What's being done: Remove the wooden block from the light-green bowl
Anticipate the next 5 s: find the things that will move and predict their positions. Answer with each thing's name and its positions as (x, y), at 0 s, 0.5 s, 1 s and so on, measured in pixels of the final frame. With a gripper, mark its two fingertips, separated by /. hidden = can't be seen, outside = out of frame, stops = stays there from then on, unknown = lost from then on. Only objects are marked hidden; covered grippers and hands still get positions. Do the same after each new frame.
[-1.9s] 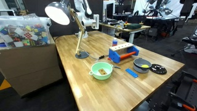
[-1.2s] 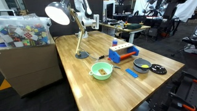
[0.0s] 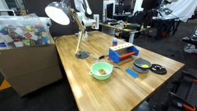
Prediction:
gripper: (144, 27)/(138, 30) (125, 32)/(119, 35) (121, 33)/(114, 37) (121, 34)/(114, 38) (115, 39)/(106, 43) (112, 42)/(103, 46) (112, 44)/(103, 48) (109, 52)/(100, 57) (107, 57)/(99, 63) (107, 57)/(99, 63) (108, 64)/(100, 70)

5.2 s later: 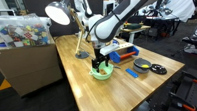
wooden block with two holes: (102, 72) (102, 72) (102, 72) (102, 72) (102, 72) (102, 72) (101, 72) (101, 73) (100, 71) (100, 68) (106, 66)
gripper: (106, 66)/(99, 72) (105, 67)/(97, 72) (105, 67)/(97, 72) (107, 70)/(98, 74) (106, 70)/(98, 74) (105, 71)/(98, 75) (103, 72)/(99, 74) (103, 72)/(99, 74) (101, 70)/(97, 72) (100, 65)/(96, 67) (105, 63)/(101, 65)

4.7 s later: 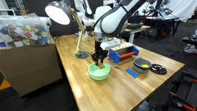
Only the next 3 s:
wooden block with two holes: (101, 65) (110, 66) (115, 71) (120, 77) (122, 80) (121, 81) (121, 82)
gripper: (101, 63)/(97, 65) (110, 64)/(106, 65) (122, 67)/(118, 69) (126, 76)/(120, 77) (123, 78)/(118, 78) (125, 78)/(116, 78) (124, 77)/(111, 77)

